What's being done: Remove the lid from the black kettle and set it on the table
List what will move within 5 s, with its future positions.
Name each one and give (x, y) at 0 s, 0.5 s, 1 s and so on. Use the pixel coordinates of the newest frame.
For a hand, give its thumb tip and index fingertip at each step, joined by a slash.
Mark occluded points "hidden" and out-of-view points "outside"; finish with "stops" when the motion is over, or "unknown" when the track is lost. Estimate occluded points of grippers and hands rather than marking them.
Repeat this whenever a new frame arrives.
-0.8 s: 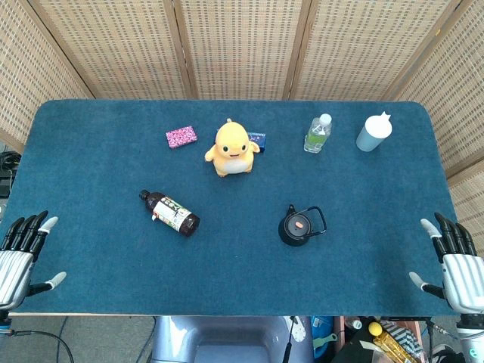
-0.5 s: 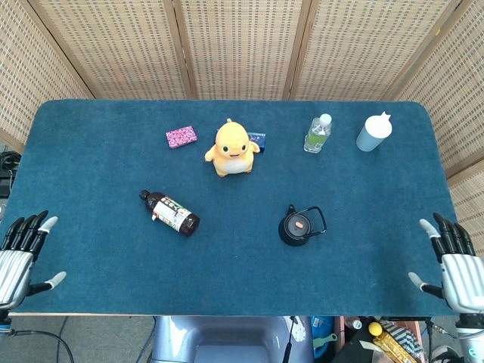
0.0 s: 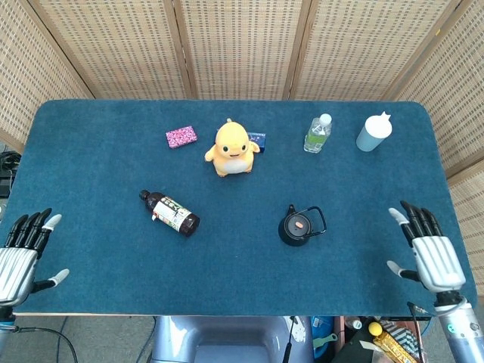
black kettle lid: (298, 225) (298, 225) (298, 225) (298, 225) (298, 225) (298, 225) (297, 225) (292, 222) (269, 238) (263, 243) (263, 244)
left robot hand: (68, 271)/(60, 216) (65, 266)/(55, 211) (62, 265)/(51, 209) stops
right robot hand: (388, 262)/(389, 209) (334, 227)/(331, 201) (302, 223)/(303, 208) (299, 227)/(299, 216) (300, 229)/(299, 219) (300, 228)/(299, 220) (299, 228)/(297, 221) (294, 224)/(293, 217) (272, 238)/(269, 232) (268, 249)/(258, 226) (269, 254)/(253, 219)

